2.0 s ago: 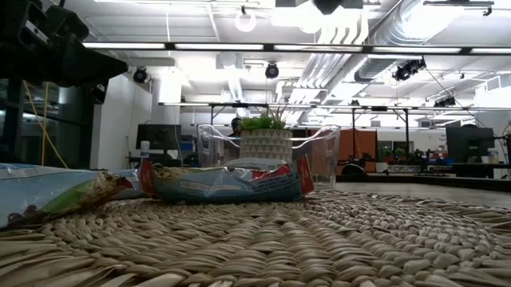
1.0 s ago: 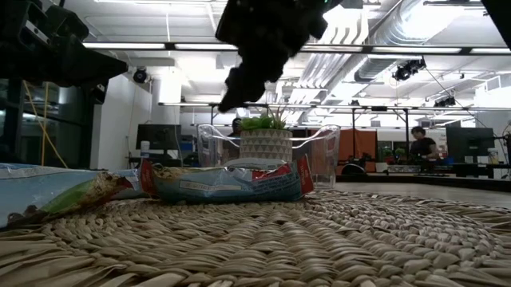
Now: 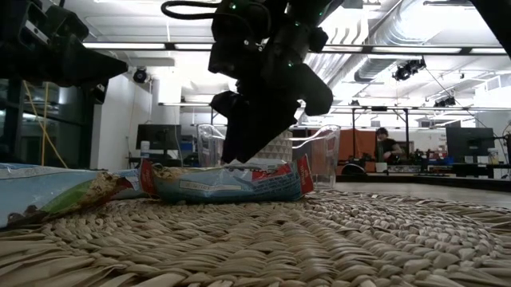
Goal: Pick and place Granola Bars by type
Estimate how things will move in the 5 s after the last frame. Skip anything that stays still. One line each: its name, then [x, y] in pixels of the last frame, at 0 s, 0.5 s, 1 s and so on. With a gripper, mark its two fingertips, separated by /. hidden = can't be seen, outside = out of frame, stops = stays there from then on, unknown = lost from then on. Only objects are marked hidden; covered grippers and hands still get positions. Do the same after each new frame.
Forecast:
right gripper: [242, 162]/[225, 162] [242, 163]/[226, 163] [242, 177]/[230, 174] [238, 177]/[230, 171] [228, 154]/[225, 149] [222, 140]/[222, 136] outside outside outside outside outside

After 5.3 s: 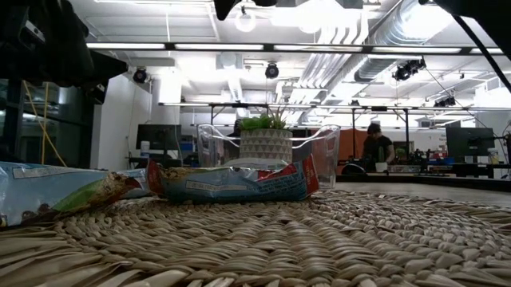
right gripper: outside outside outside outside outside outside outside [133, 154]/[113, 142] [135, 153]/[110, 144] [134, 181]/[106, 167] [133, 190]/[111, 175]

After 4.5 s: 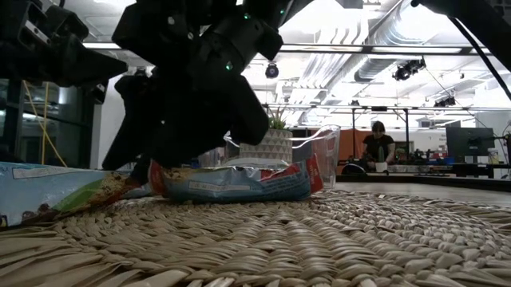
blue and orange granola bar: [136, 184] [135, 184] [134, 184] [134, 183] [132, 181] [128, 166] [141, 98] [176, 3] hidden hidden hidden
right gripper: [134, 183]/[106, 168] [133, 190]/[112, 175] [133, 198]/[117, 182] [130, 198]/[119, 183] [127, 196]/[121, 184] [123, 178]/[121, 169] [119, 153]/[120, 147] outside outside outside outside

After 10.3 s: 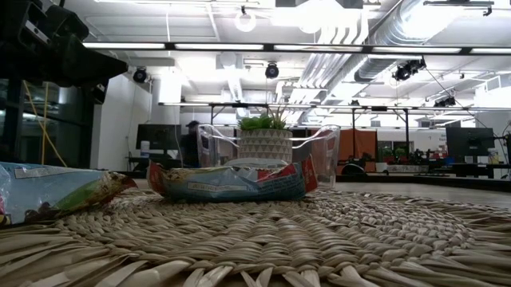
blue and red granola bar: [232, 183] [232, 183] [232, 183] [232, 183] [232, 183] [232, 183] [232, 183] [234, 183] [239, 183] [241, 168] [240, 144]
right gripper: outside outside outside [285, 22]/[282, 19] [252, 69]/[248, 65] [219, 124]/[214, 119] [225, 154]/[217, 149] [232, 185]/[227, 168] [241, 200]/[238, 174] [245, 188]/[242, 165] [241, 161]/[242, 146]

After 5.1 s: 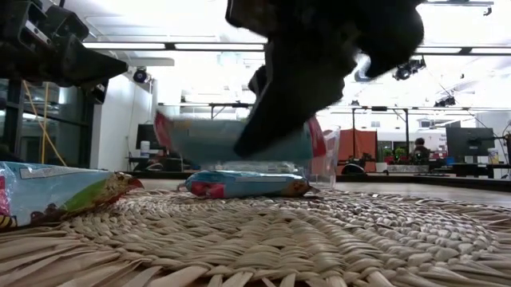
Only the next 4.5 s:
blue and red granola bar: [240, 140] [209, 8] hidden hidden hidden hidden hidden hidden hidden hidden

